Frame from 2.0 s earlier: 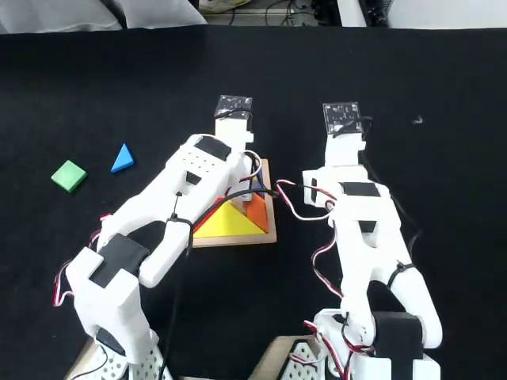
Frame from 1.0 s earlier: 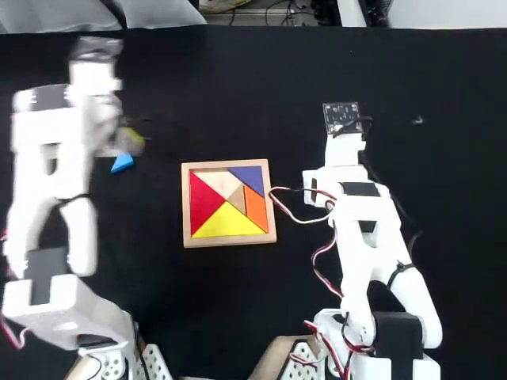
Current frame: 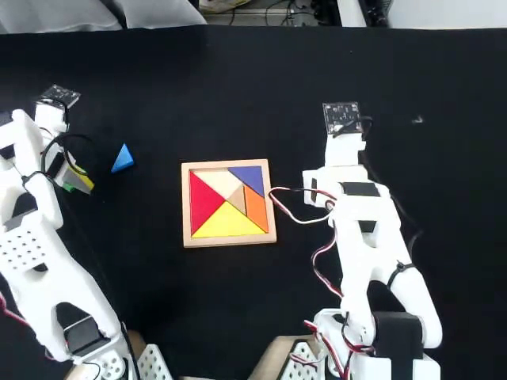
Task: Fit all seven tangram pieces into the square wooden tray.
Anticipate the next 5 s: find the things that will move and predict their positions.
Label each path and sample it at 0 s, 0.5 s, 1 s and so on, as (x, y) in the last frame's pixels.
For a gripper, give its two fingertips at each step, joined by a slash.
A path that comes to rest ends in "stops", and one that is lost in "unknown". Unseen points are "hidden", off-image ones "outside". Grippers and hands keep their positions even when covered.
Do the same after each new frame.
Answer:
green square piece: (69, 176) (71, 171) (74, 155) (80, 146) (81, 153) (85, 176) (89, 196) (89, 196) (83, 196) (76, 195) (71, 196)
left gripper: (61, 173)/(90, 192) (59, 168)/(73, 180) (53, 158)/(60, 164) (55, 148)/(63, 151) (66, 141)/(75, 140) (71, 155)/(79, 155) (69, 174)/(87, 174) (72, 201)/(108, 198) (74, 202)/(112, 197) (69, 202)/(107, 198) (67, 194)/(94, 192)

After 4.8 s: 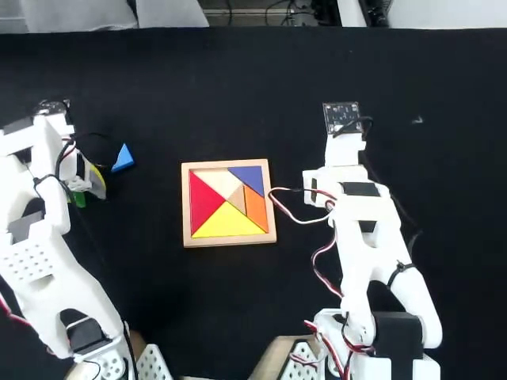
green square piece: (75, 195) (65, 199) (65, 199) (65, 199) (71, 196) hidden (60, 199) (50, 199) hidden hidden hidden
left gripper: (69, 200)/(104, 197) (63, 185)/(79, 184) (58, 194)/(80, 193) (52, 202)/(81, 201) (62, 193)/(74, 193) (68, 177)/(87, 177) (48, 200)/(90, 198) (46, 199)/(89, 196) (95, 184)/(128, 185) (143, 169)/(167, 173) (192, 162)/(209, 170)

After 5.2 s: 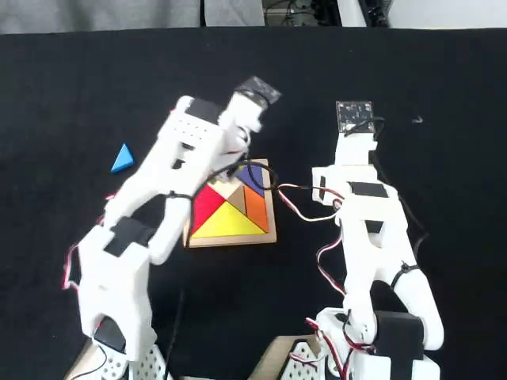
green square piece: hidden (223, 183) (222, 184) (226, 186) (232, 188) (230, 186) (229, 184) (231, 186) (235, 188) stops
left gripper: (212, 172)/(228, 180) (216, 177)/(234, 189) (216, 178)/(235, 190) (220, 180)/(239, 192) (226, 183)/(245, 196) (219, 175)/(241, 188) (208, 160)/(223, 167) (210, 168)/(222, 176) (176, 151)/(191, 154) (106, 128)/(129, 126) (105, 158)/(130, 160)

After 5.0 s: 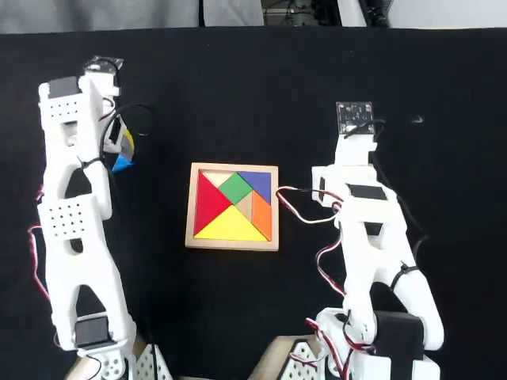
small blue triangle piece: (123, 160) (111, 158) (109, 158) (106, 159) (105, 159) (109, 160) (122, 154) (135, 149) hidden hidden hidden
left gripper: (105, 158)/(130, 160) (104, 157)/(129, 159) (101, 156)/(125, 158) (99, 156)/(120, 161) (98, 155)/(116, 167) (103, 155)/(117, 171) (117, 150)/(131, 165) (132, 145)/(145, 158) (208, 173)/(211, 188) stops

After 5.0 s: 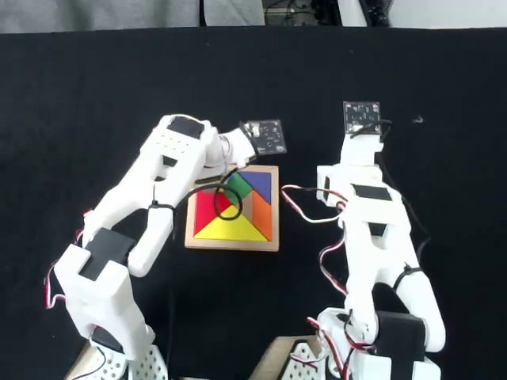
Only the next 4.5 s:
left gripper: (208, 173)/(210, 188) (199, 169)/(202, 186) (184, 158)/(193, 169) (168, 146)/(185, 152) (102, 163)/(118, 161) (61, 200)/(81, 192) (72, 211)/(94, 203) (99, 210)/(118, 205) (113, 227)/(127, 230) (116, 233)/(125, 234)
right gripper: (341, 194)/(351, 194) (341, 194)/(351, 194) (341, 194)/(351, 194) (341, 194)/(351, 194) (344, 190)/(354, 190) (349, 176)/(368, 180) (346, 179)/(372, 185) (337, 195)/(367, 198) (341, 226)/(351, 226) (341, 229)/(350, 229)

